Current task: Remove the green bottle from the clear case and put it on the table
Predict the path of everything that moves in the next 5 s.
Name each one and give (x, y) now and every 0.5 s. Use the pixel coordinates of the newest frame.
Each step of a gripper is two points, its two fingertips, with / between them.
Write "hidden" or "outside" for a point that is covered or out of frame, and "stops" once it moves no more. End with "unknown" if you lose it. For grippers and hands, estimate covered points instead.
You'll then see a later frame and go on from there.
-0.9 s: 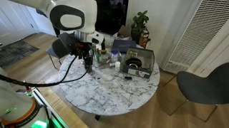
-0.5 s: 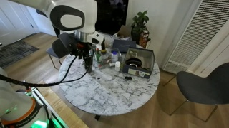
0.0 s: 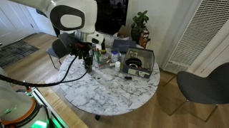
gripper: (87, 68)/(81, 60) (87, 67)/(80, 59) (80, 53)/(73, 47) (85, 45)/(79, 39) (88, 46)/(82, 41) (90, 46)/(83, 42) (95, 50)/(88, 47) (99, 51)/(92, 48) (101, 52)/(94, 49) (101, 53)/(96, 51) (100, 53)/(97, 52)

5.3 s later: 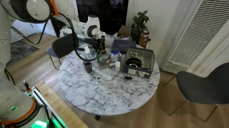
green bottle with red cap: (99, 57) (99, 55) (99, 49) (99, 47) (103, 54) (108, 61) (112, 67) (118, 69) (120, 69) stops
gripper: (100, 53)/(97, 53) (100, 52)/(98, 51) (100, 45)/(97, 44) (100, 43)/(98, 42) (103, 50)/(101, 48) (108, 60)/(107, 57) (112, 66)/(111, 63) (117, 67)/(117, 64) (121, 66)/(121, 64) stops

